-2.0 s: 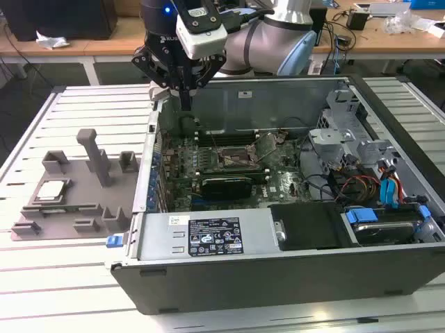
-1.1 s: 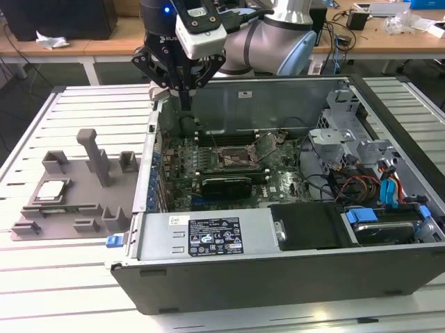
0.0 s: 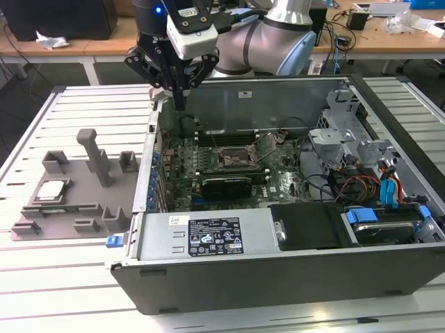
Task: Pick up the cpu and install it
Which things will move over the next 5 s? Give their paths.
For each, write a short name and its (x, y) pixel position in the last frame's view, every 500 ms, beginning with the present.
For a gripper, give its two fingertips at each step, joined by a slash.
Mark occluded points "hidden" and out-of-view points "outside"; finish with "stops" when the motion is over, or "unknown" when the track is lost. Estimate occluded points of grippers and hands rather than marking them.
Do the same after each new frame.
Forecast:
gripper: (183, 108)/(182, 108) (179, 108)/(178, 108) (173, 108)/(172, 108) (165, 109)/(164, 109) (158, 109)/(157, 109) (146, 109)/(145, 109) (137, 110)/(137, 110) (130, 111)/(130, 111) (123, 112)/(123, 112) (115, 114)/(115, 114) (106, 115)/(106, 115)

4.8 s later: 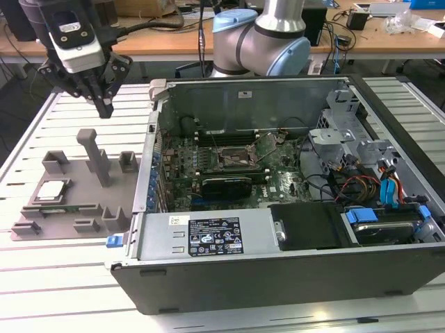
gripper: (109, 114)/(109, 114) (101, 116)/(101, 116) (94, 117)/(94, 117) (88, 119)/(87, 119) (80, 122)/(80, 122) (72, 124)/(72, 124) (60, 128)/(60, 128) (54, 130)/(53, 130) (47, 135)/(46, 135) (44, 140)/(44, 140) (44, 142)/(44, 142)

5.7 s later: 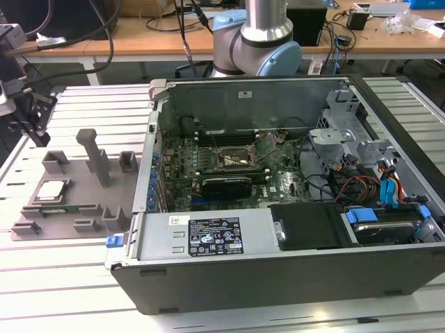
gripper: (44, 142)/(44, 142) (45, 143)/(44, 143) (45, 144)/(45, 144) (46, 146)/(46, 146) (47, 148)/(47, 148) (50, 154)/(50, 154) (51, 158)/(51, 158) (50, 166)/(49, 166) (48, 170)/(48, 170) (48, 173)/(48, 173) (49, 177)/(48, 177)

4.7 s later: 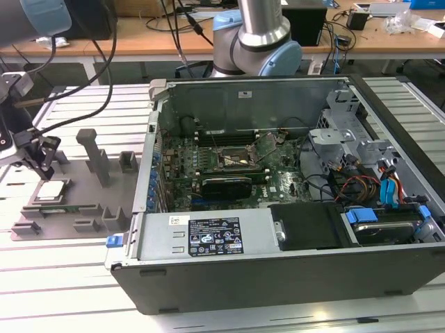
gripper: (48, 175)/(48, 175) (49, 178)/(48, 178) (46, 182)/(46, 182) (47, 185)/(47, 185) (48, 186)/(48, 186) (49, 186)/(48, 186) (54, 186)/(42, 186) (60, 186)/(36, 186) (61, 188)/(37, 188) stops

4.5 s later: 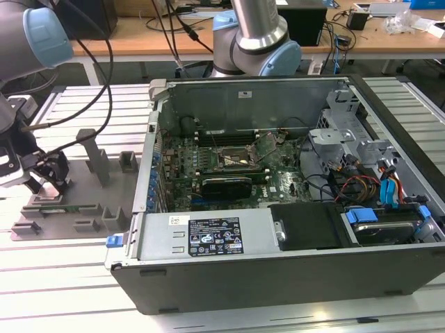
silver square CPU: (51, 189) (51, 189) (51, 189) (51, 189) (51, 189) (51, 189) (51, 189) (51, 189) (49, 188) (47, 186) (44, 182)

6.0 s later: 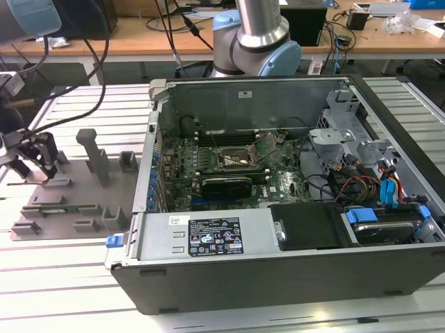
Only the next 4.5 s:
silver square CPU: (38, 174) (34, 168) (29, 162) (24, 155) (18, 147) (10, 137) (3, 124) (0, 114) stops
gripper: (52, 175)/(29, 175) (47, 168)/(24, 169) (44, 162)/(20, 163) (39, 155)/(14, 155) (34, 147)/(9, 148) (27, 138)/(1, 138) (19, 124)/outside (12, 113)/outside stops

